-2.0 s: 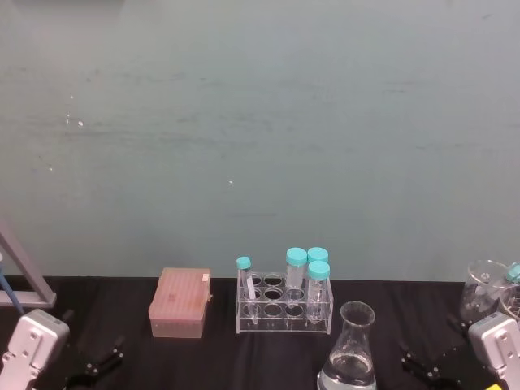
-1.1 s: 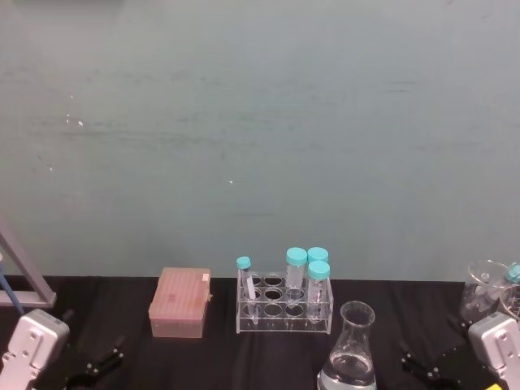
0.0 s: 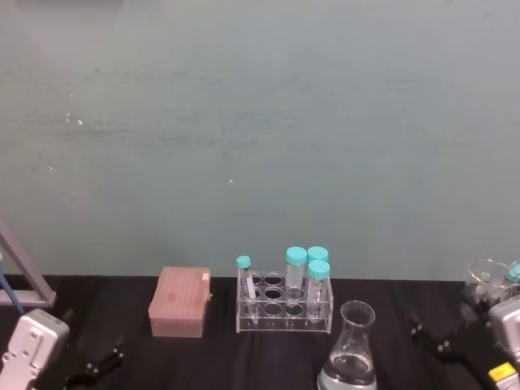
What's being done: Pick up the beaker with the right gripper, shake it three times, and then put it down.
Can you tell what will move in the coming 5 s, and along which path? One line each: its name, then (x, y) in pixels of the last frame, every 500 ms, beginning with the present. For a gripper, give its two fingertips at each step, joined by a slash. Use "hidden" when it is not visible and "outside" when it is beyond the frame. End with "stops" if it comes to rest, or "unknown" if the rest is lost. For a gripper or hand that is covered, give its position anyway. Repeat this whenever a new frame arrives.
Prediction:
robot's right gripper: (413, 319)/(461, 297) (401, 255)/(449, 238) (352, 289)/(393, 268) (345, 312)/(387, 294) (341, 332)/(382, 312) (335, 340)/(376, 319) (331, 340)/(372, 318) (329, 340)/(370, 317) (323, 341)/(364, 318) (323, 341)/(363, 318) (331, 336)/(355, 322)

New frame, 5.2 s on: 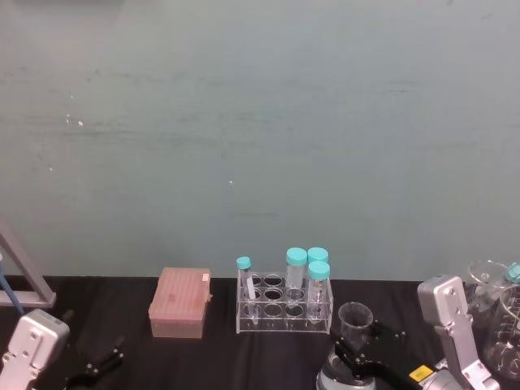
clear conical flask with liquid: (348, 355) (350, 351) (354, 340) (352, 331) (350, 323) (362, 312) (386, 297) (397, 297) (389, 309) (377, 323) (366, 336)
robot's right gripper: (334, 334)/(353, 323) (334, 334)/(353, 323) (343, 313)/(362, 304) (334, 289)/(352, 282) (365, 273)/(375, 284) (366, 275)/(383, 278) (357, 290)/(372, 268) (370, 299)/(380, 276) (347, 304)/(364, 285) (355, 301)/(374, 288) (350, 308)/(369, 297)

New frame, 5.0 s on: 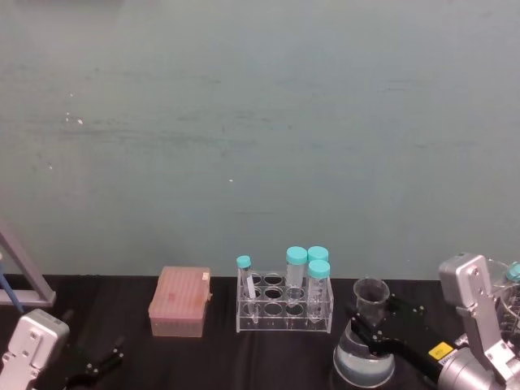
clear conical flask with liquid: (366, 336) (366, 336) (364, 336) (358, 334) (378, 321) (398, 309) (408, 302) (379, 317) (375, 321) (375, 323) (360, 321)
robot's right gripper: (350, 308)/(369, 297) (350, 308)/(369, 297) (350, 308)/(369, 296) (350, 291)/(365, 291) (355, 290)/(365, 298) (367, 305)/(384, 287) (380, 300)/(392, 278) (362, 288)/(381, 276) (363, 293)/(382, 283) (363, 293)/(382, 283) (361, 278)/(374, 282)

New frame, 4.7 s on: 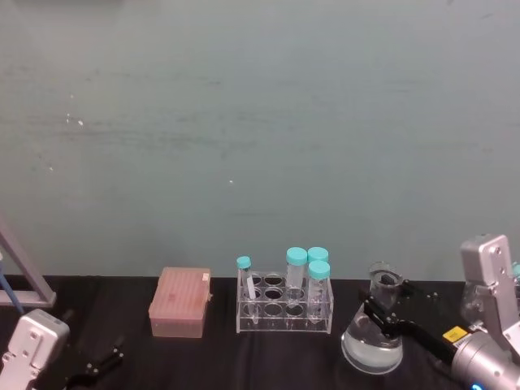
clear conical flask with liquid: (375, 323) (349, 320) (366, 323) (423, 292) (410, 300) (380, 317) (374, 324) (375, 323) (368, 327) (356, 334) (362, 343)
robot's right gripper: (362, 293)/(381, 283) (364, 276)/(373, 285) (368, 283)/(384, 282) (388, 293)/(401, 271) (386, 288)/(401, 268) (367, 288)/(386, 277) (361, 295)/(379, 284) (362, 294)/(380, 283) (352, 294)/(371, 283) (343, 305)/(361, 294) (349, 315)/(367, 305)

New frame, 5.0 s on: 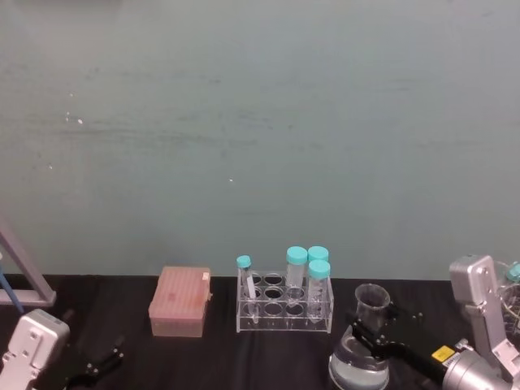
clear conical flask with liquid: (362, 343) (357, 348) (355, 350) (352, 349) (349, 349) stops
robot's right gripper: (349, 315)/(367, 305) (344, 323)/(361, 312) (342, 326)/(360, 315) (339, 325)/(356, 314) (335, 326)/(352, 315) (333, 328)/(350, 317) (334, 328)/(352, 317) (334, 328)/(352, 316) (326, 334)/(360, 312) (329, 335)/(367, 311) (337, 328)/(374, 305)

